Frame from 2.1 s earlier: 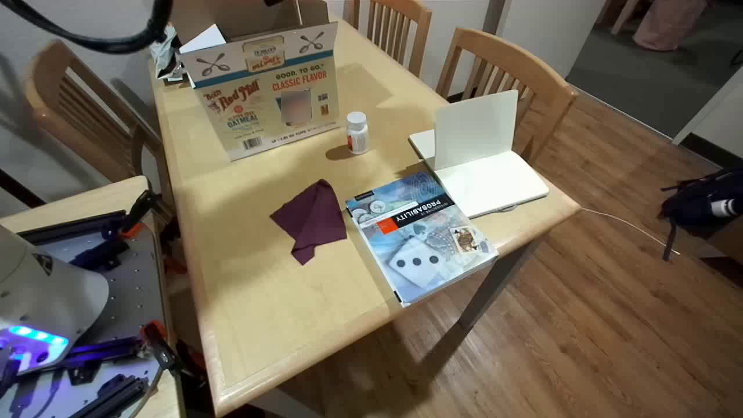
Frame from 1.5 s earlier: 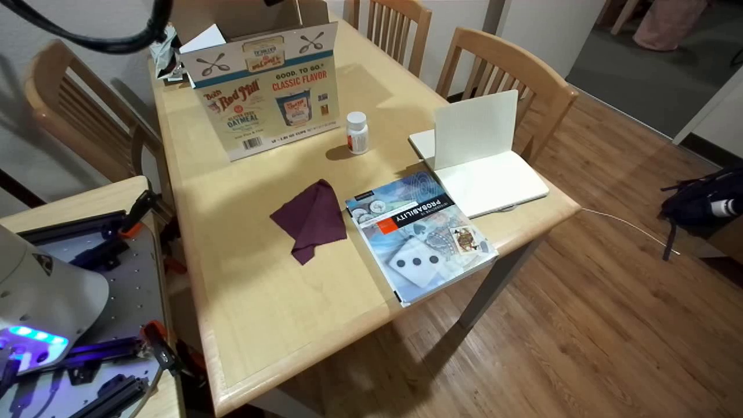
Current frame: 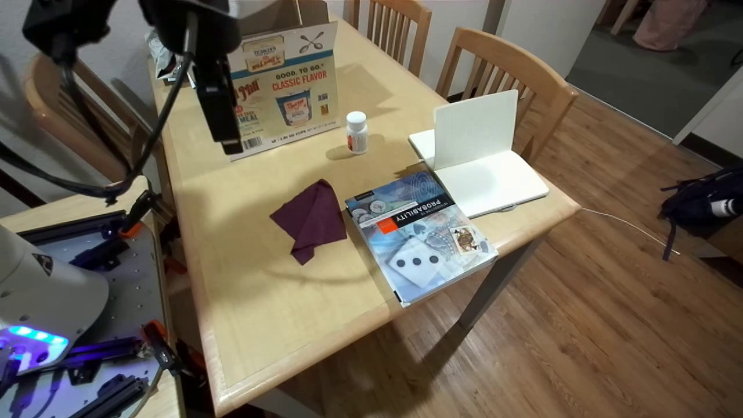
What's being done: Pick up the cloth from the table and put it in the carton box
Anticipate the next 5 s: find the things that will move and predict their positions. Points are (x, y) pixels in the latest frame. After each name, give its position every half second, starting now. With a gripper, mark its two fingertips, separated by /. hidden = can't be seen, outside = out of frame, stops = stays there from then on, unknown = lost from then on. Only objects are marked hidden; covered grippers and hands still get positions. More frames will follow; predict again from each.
gripper: (234, 151)/(228, 106) (219, 188)/(207, 142) (214, 201)/(202, 154) (239, 227)/(219, 188) (307, 225)/(276, 200) (296, 234)/(266, 208) (299, 233)/(265, 212) (317, 226)/(279, 211) (321, 217)/(283, 203) (311, 240)/(273, 222) (317, 237)/(276, 224)

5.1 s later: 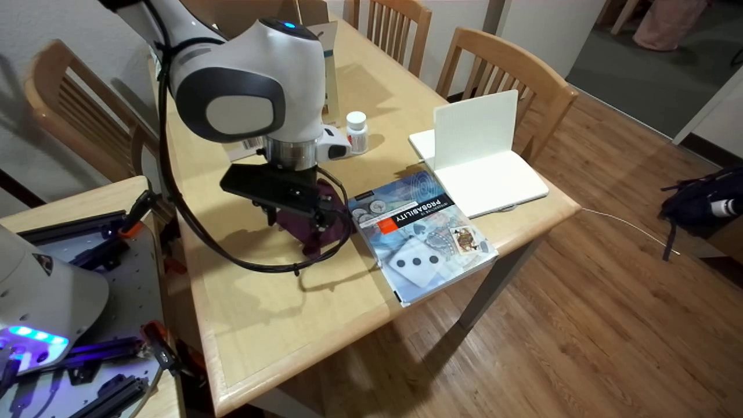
maroon cloth: (316, 217) (309, 216) (303, 214) (299, 203) (295, 176) (297, 129) (300, 81) (296, 51) (292, 25) (283, 26) (274, 27)
gripper: (316, 237)/(275, 224) (305, 239)/(278, 231) (287, 233)/(280, 231) (290, 223)/(288, 222) (288, 177)/(285, 176) (291, 128)/(288, 127) (291, 68)/(288, 67) (283, 30)/(280, 29) outside outside (259, 26)/(256, 25)

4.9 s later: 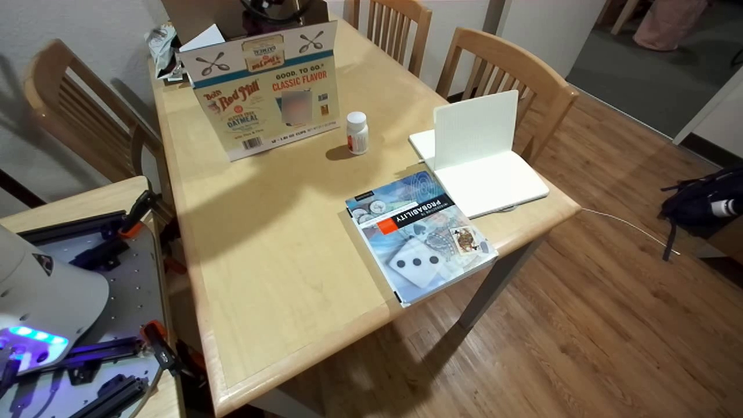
gripper: (258, 19)/(256, 17) (259, 80)/(257, 78) (245, 88)/(243, 87) (236, 85)/(230, 81) (243, 91)/(219, 74) (254, 86)/(217, 63) (271, 67)/(232, 48) (280, 41)/(239, 28) (279, 0)/outside outside outside

